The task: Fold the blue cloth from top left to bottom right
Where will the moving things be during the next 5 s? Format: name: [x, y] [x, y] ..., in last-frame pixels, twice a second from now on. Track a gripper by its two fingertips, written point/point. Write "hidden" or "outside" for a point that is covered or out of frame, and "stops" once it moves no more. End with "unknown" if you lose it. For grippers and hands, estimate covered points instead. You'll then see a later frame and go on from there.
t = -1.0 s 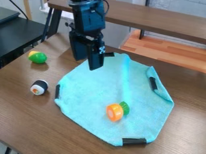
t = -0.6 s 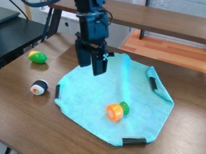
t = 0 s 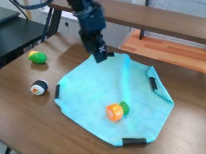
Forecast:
black robot gripper: [91, 52]/[101, 61] [93, 49]/[104, 60] [98, 49]/[108, 60] [102, 48]/[112, 58] [103, 48]/[113, 57] [103, 48]/[112, 57] [102, 53]/[110, 60] [103, 55]/[108, 60] [104, 56]/[106, 59] [106, 58]/[108, 61] [111, 60]/[113, 63]

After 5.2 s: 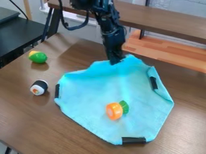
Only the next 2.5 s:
blue cloth: [116, 99] [117, 102] [118, 105] [119, 109] [124, 122] [133, 131]
black robot gripper: [113, 61]/[115, 64] [119, 72]/[121, 75] [125, 86]/[127, 89] [134, 106]/[137, 109] [150, 125]/[159, 136] [157, 121]/[173, 148]

